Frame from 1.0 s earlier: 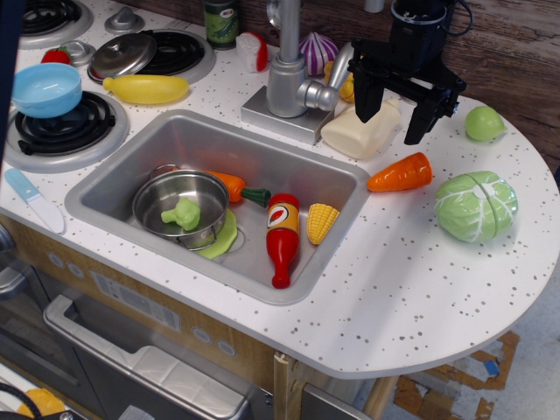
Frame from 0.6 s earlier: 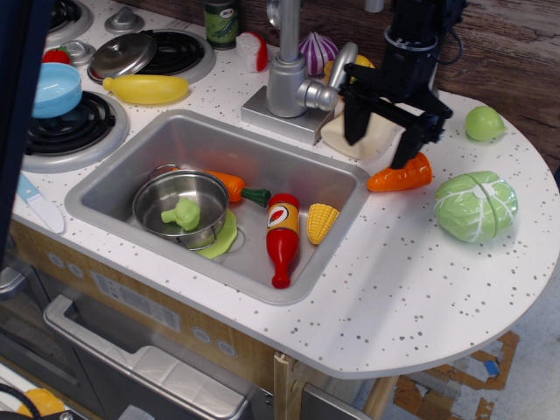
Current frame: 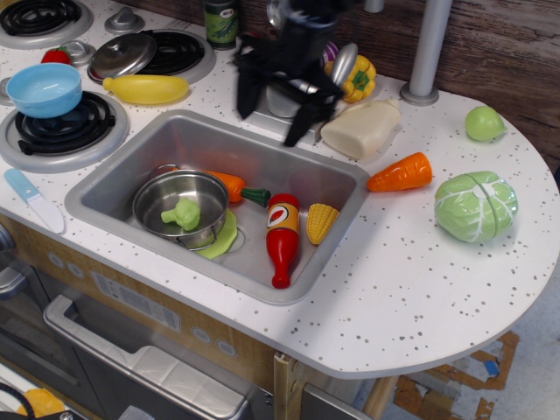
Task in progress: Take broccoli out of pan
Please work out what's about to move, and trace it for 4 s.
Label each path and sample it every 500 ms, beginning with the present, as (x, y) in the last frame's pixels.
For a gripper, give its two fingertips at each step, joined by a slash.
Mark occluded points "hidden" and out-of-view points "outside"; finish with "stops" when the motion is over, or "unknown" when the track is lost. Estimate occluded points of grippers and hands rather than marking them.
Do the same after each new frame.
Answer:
green toy broccoli: (182, 213) (182, 213) (182, 213) (180, 214) (175, 214) (193, 192) (242, 215) (247, 248) (257, 275)
black robot gripper: (243, 118)/(290, 145) (183, 165)/(228, 188) (152, 194)/(195, 215) (154, 215)/(193, 233) (156, 216)/(192, 232) (179, 203)/(212, 217) (226, 230)/(263, 241) (225, 251)/(265, 264) (219, 252)/(267, 267)

